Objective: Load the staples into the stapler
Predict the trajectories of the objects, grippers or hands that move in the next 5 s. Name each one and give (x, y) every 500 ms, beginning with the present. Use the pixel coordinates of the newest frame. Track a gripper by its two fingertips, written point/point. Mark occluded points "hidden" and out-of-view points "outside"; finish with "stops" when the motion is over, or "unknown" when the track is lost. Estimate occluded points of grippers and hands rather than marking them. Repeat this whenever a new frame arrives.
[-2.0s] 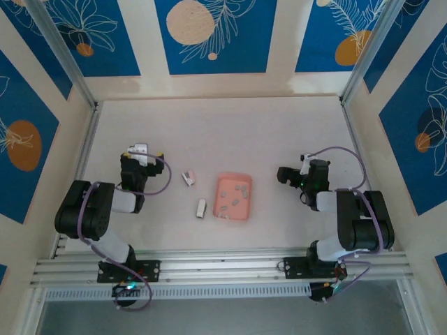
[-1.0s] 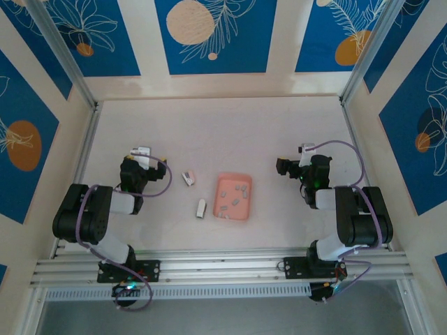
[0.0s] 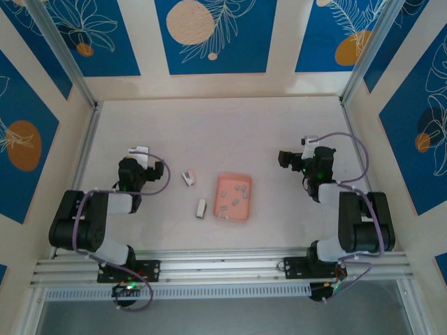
beige stapler: (201, 208) (201, 208) (201, 208) (201, 208) (201, 208) (201, 208) (201, 205) (204, 200) (211, 196) (215, 193) (216, 192)
robot's left gripper: (136, 157)/(158, 159) (144, 136)/(163, 139) (170, 177)/(183, 179) (188, 197)/(200, 199) (197, 196)/(207, 198) (201, 200)/(209, 201) (203, 201)/(207, 201) (207, 185)/(210, 187) (215, 188)/(216, 192) (218, 190)/(219, 194) (219, 190)/(220, 194)
robot's right gripper: (283, 151)/(305, 150) (264, 141)/(285, 135) (226, 166)/(246, 162) (228, 181)/(247, 181) (228, 181)/(247, 181) (230, 182)/(250, 182) (231, 181)/(250, 181) (236, 175)/(252, 178) (232, 178)/(244, 177) stops

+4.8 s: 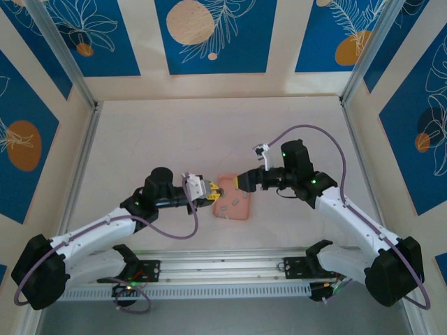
beige stapler: (215, 193) (217, 191) (218, 191) (220, 190) (222, 190) (222, 190) (223, 190) (221, 187) stops
robot's left gripper: (218, 190)/(219, 194) (220, 189)/(221, 193) (221, 190)/(221, 194) (222, 189)/(222, 193) (223, 187)/(224, 191) (223, 188)/(224, 192) (223, 188)/(224, 192) (225, 183)/(226, 187) (224, 180)/(225, 184) (225, 185)/(226, 189) (230, 187)/(230, 191)
robot's right gripper: (234, 180)/(244, 176) (230, 186)/(239, 181) (225, 192)/(233, 188) (228, 186)/(237, 184) (237, 183)/(246, 180) (228, 193)/(235, 186) (228, 188)/(236, 186) (222, 191)/(231, 188) (227, 188)/(237, 182) (236, 202)/(240, 183) (226, 206)/(224, 186)

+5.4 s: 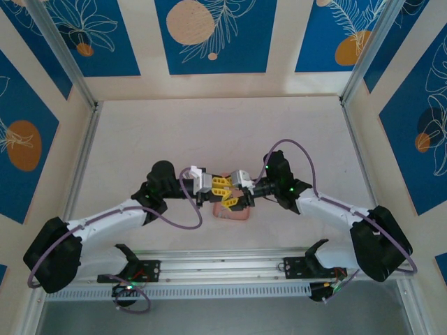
beige stapler: (225, 187) (237, 175) (261, 170) stops
robot's left gripper: (231, 187)/(231, 191) (220, 165)/(227, 181) (185, 165)/(202, 170) (184, 174)/(201, 177) (180, 176)/(197, 177) (178, 178)/(195, 178) (179, 179)/(196, 179) (178, 173)/(192, 172) (180, 177)/(193, 175) (184, 176)/(193, 175) (186, 177)/(191, 176)
robot's right gripper: (221, 203)/(219, 189) (226, 183)/(227, 178) (263, 164)/(268, 165) (261, 166)/(266, 167) (261, 170)/(266, 170) (260, 169)/(266, 169) (256, 169)/(266, 169) (253, 157)/(264, 157) (247, 163)/(259, 162) (246, 166)/(258, 165) (246, 166)/(256, 166)

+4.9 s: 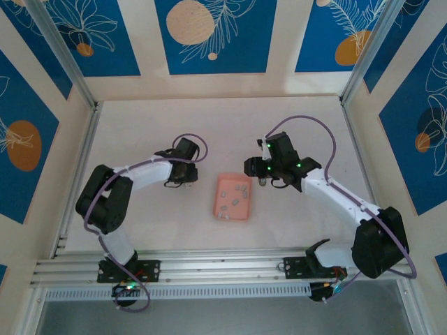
pink and white stapler: (188, 179) (190, 181) (191, 184) (191, 185) (193, 181) (196, 176) (223, 169) (229, 172) (222, 186) (218, 190) (218, 191)
robot's left gripper: (185, 177)/(191, 176) (188, 179)/(193, 177) (188, 183)/(191, 179) (190, 182)/(192, 178) (192, 180)/(194, 175) (190, 183)/(195, 171) (190, 171)/(198, 170) (207, 176)/(211, 189) (213, 183)/(213, 197) (215, 188)/(215, 197) (215, 190)/(215, 196)
robot's right gripper: (247, 167)/(258, 166) (229, 178)/(238, 176) (202, 193)/(210, 190) (193, 190)/(201, 188) (192, 185)/(197, 184) (198, 181)/(202, 179) (225, 177)/(227, 174) (233, 180)/(233, 174) (227, 194)/(225, 187) (224, 196)/(222, 190) (224, 197)/(222, 191)

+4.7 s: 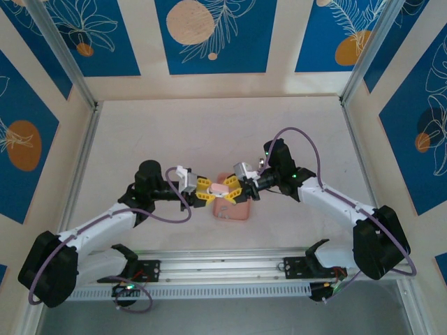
pink and white stapler: (218, 191) (218, 191) (216, 195) (214, 197) (215, 196) (218, 194) (221, 191) (222, 195) (222, 194) (225, 188) (228, 187)
robot's left gripper: (215, 189)/(215, 196) (215, 190)/(215, 196) (211, 195)/(212, 201) (210, 197)/(210, 202) (210, 196)/(210, 201) (212, 194)/(212, 199) (212, 192)/(213, 202) (213, 183)/(215, 196) (215, 186)/(216, 192) (217, 193)/(218, 199) (214, 186)/(216, 201)
robot's right gripper: (224, 197)/(222, 190) (224, 197)/(222, 191) (220, 200)/(217, 185) (212, 203)/(209, 188) (211, 199)/(210, 193) (220, 191)/(219, 186) (223, 189)/(223, 184) (222, 195)/(221, 190) (221, 193)/(221, 188) (223, 184)/(223, 179) (226, 183)/(225, 178)

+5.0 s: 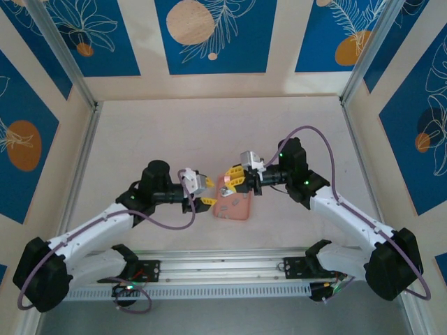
pink and white stapler: (228, 187) (225, 193) (223, 191) (223, 191) (207, 178) (200, 179) (199, 175) stops
robot's left gripper: (214, 186)/(216, 201) (221, 182)/(223, 199) (225, 187)/(227, 201) (229, 190)/(229, 196) (206, 177)/(211, 180) (198, 176)/(203, 176) (198, 175)/(202, 175) (196, 173)/(200, 173) (193, 173)/(205, 173) (185, 169)/(198, 167) (183, 182)/(194, 179)
robot's right gripper: (225, 183)/(225, 178) (222, 190)/(221, 185) (220, 189)/(220, 184) (220, 188)/(220, 183) (227, 176)/(232, 164) (241, 172)/(249, 172) (241, 173)/(250, 174) (240, 175)/(250, 176) (239, 177)/(248, 178) (233, 181)/(244, 183) (241, 200)/(255, 202)

